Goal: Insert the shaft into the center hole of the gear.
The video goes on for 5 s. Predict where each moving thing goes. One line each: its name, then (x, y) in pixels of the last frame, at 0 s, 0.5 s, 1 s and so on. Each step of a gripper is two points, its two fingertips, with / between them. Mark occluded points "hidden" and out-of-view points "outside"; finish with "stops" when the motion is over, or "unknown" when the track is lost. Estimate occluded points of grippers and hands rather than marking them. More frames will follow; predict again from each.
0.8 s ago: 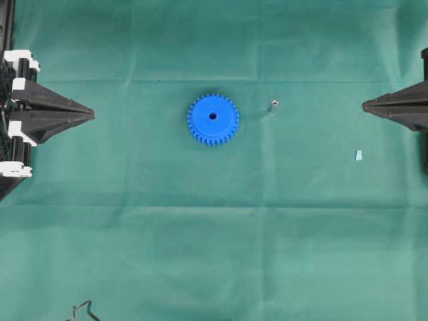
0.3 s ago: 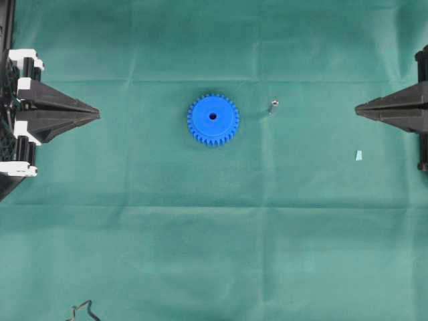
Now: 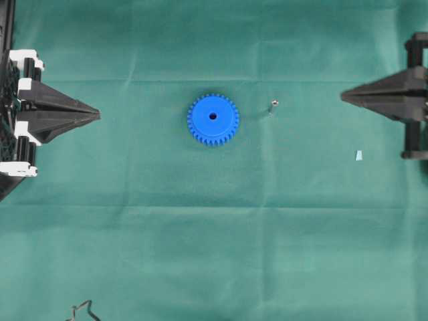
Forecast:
small metal shaft: (274, 107) (274, 107) (274, 107) (274, 107) (274, 107) (274, 103) (274, 99) (272, 95) (240, 97) (214, 100) (213, 106)
right gripper: (341, 94)/(341, 99) (291, 74)/(288, 113) (277, 83)/(272, 117) (275, 91)/(272, 113) (273, 98)/(272, 108) (273, 96)/(273, 103) (274, 91)/(274, 99) (272, 87)/(271, 96) (238, 90)/(238, 98) (211, 93)/(211, 101) (210, 99)/(210, 107)

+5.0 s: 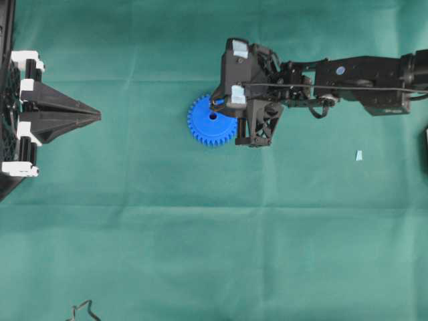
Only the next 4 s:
small metal shaft: (213, 106) (211, 108) (211, 106) (211, 112) (211, 114) stops
right gripper: (210, 99)/(210, 107) (209, 101)/(209, 109) (207, 98)/(207, 107) (207, 105)/(207, 113) (207, 108)/(208, 116) (209, 108)/(209, 116) stops

